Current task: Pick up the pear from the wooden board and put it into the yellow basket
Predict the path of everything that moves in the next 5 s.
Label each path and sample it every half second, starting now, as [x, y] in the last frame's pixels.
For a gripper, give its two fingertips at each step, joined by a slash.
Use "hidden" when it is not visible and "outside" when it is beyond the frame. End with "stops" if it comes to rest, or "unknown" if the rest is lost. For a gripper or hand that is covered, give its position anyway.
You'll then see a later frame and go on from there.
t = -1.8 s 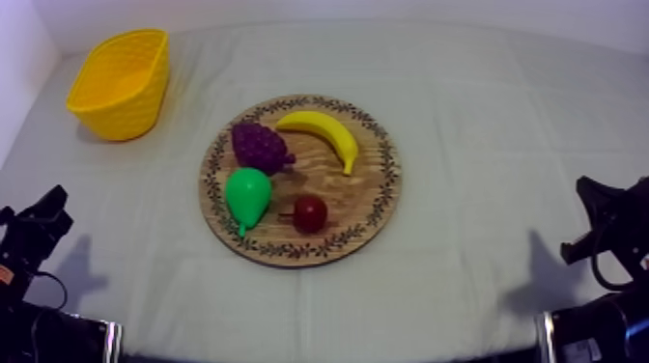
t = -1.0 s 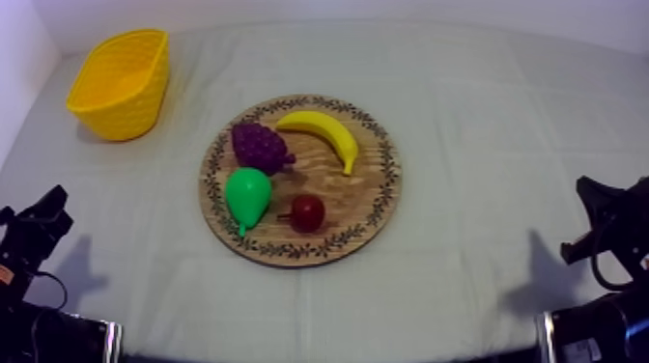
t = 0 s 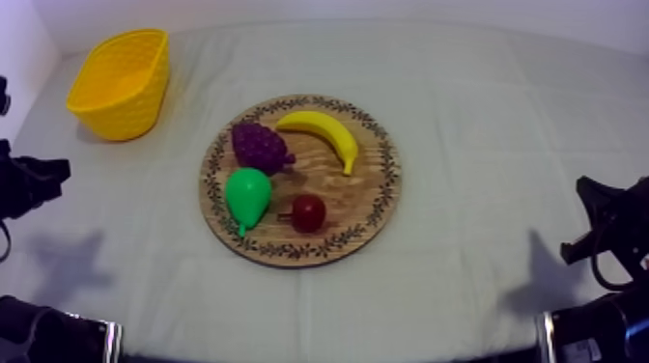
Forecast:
green pear: [248, 198] [248, 198] [248, 198] [248, 198] [248, 198] [248, 198] [248, 198] [248, 198] [248, 194] [245, 177] [229, 137]
robot's left gripper: [66, 176]/[66, 176] [100, 123]/[100, 123] [190, 103]/[190, 103] [209, 86]/[219, 85] [196, 98]/[249, 96] [190, 112]/[264, 112] [197, 159]/[264, 167] [208, 185]/[271, 196] [220, 194]/[272, 205] [223, 189]/[267, 198] [206, 121]/[254, 125]

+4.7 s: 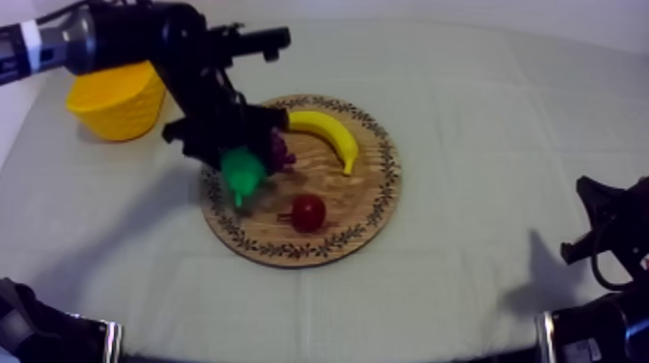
green pear: [243, 170] [219, 115] [195, 59] [143, 34] [91, 33] [92, 34] [111, 58] [122, 72] [123, 83] [124, 93] [125, 101]
robot's left gripper: [218, 167]/[264, 174] [195, 95]/[244, 98] [172, 61]/[221, 59] [123, 47]/[165, 40] [75, 45]/[111, 34] [76, 47]/[110, 34] [98, 72]/[131, 61] [107, 83]/[145, 71] [96, 88]/[142, 72] [83, 73]/[131, 56] [57, 59]/[99, 43]

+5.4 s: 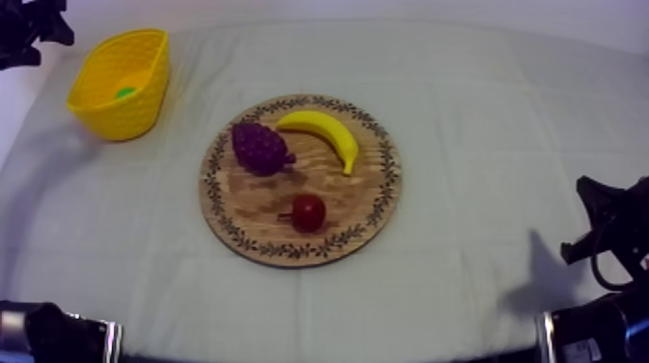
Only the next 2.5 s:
robot's left gripper: [35, 67]/[71, 52] [21, 104]/[44, 94] [29, 143]/[34, 140] [34, 165]/[34, 165] [61, 195]/[61, 195] [63, 193]/[63, 193]

